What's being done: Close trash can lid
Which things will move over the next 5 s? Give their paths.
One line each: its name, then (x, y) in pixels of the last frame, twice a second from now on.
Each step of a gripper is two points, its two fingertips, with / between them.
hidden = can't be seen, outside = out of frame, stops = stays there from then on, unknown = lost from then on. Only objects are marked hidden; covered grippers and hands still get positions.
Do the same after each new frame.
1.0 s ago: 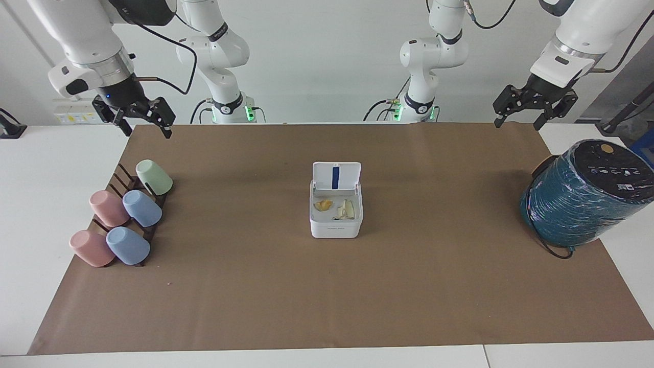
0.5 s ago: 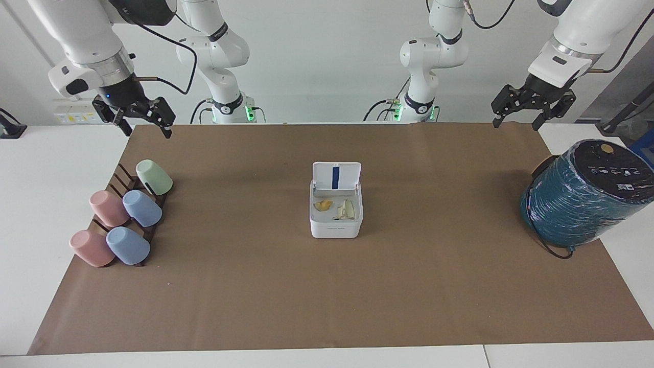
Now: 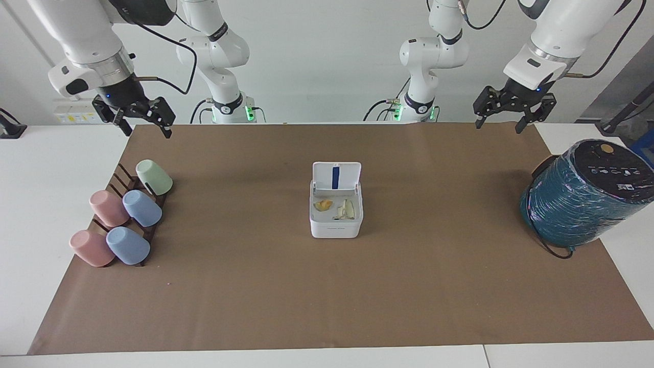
white trash can lid: (336, 176) (336, 176) (336, 176) (336, 176) (336, 179) (336, 186) (336, 194) stops
robot's left gripper: (480, 126)/(518, 130) (434, 132)/(461, 136) (394, 131)/(394, 131) (355, 139)/(355, 139) (341, 174)/(341, 174) (342, 189)/(342, 189) (339, 207)/(339, 207) (336, 216)/(336, 216) (341, 207)/(341, 207) (372, 193)/(372, 193) (415, 179)/(422, 179)

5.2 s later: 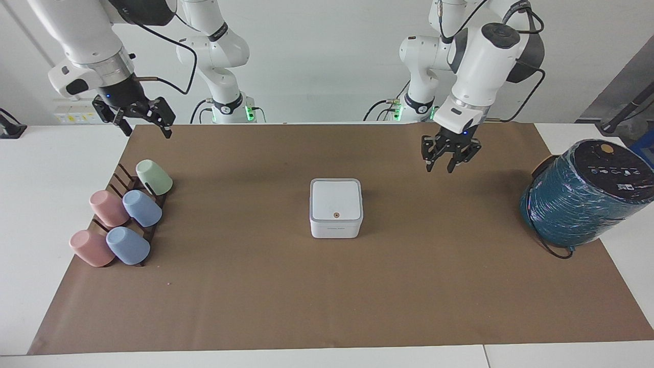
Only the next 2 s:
robot's left gripper: (429, 171)/(446, 172) (466, 155)/(502, 157) (498, 138)/(536, 140) (494, 127)/(530, 129) (493, 127)/(529, 129)

